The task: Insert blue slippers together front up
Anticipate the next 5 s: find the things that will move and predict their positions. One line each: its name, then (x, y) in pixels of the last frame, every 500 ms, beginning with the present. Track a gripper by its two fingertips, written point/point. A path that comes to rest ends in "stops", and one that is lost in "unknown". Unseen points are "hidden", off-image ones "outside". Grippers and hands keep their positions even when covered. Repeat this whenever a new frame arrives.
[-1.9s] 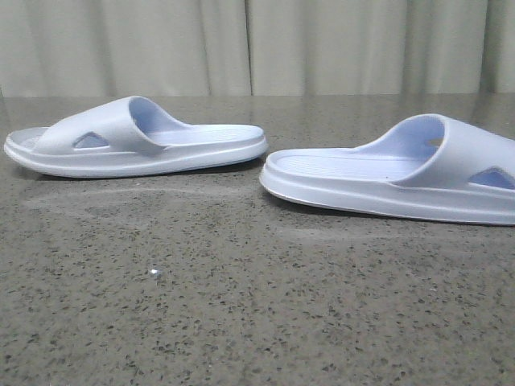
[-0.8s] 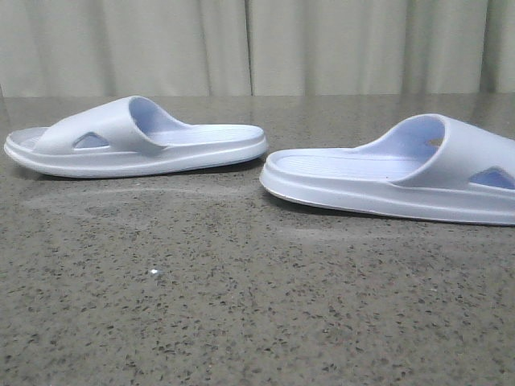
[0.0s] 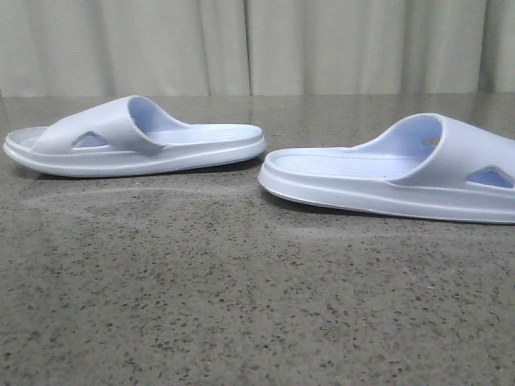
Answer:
light blue slipper: (135, 143) (135, 143) (135, 143) (135, 143) (135, 143) (135, 143) (135, 143) (131, 132) (119, 104) (108, 76) (119, 97)
light blue slipper: (413, 175) (413, 175) (413, 175) (413, 175) (413, 175) (413, 175) (413, 175) (404, 148) (382, 79) (360, 10) (296, 55)

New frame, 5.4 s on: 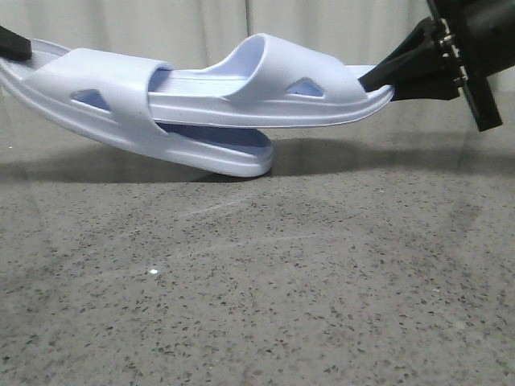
light blue slipper: (127, 113) (122, 113) (132, 127) (140, 142) (142, 150) stops
light blue slipper: (248, 90) (210, 99) (224, 110) (228, 115) stops
left gripper: (29, 51)/(13, 76) (28, 65)/(12, 87) (32, 81)/(15, 103) (38, 79)/(14, 108) outside outside outside outside outside outside outside
right gripper: (361, 84)/(378, 96) (304, 100)/(321, 112) (340, 77)/(352, 97) (368, 64)/(378, 87) (392, 28)/(400, 44) outside outside outside outside outside outside

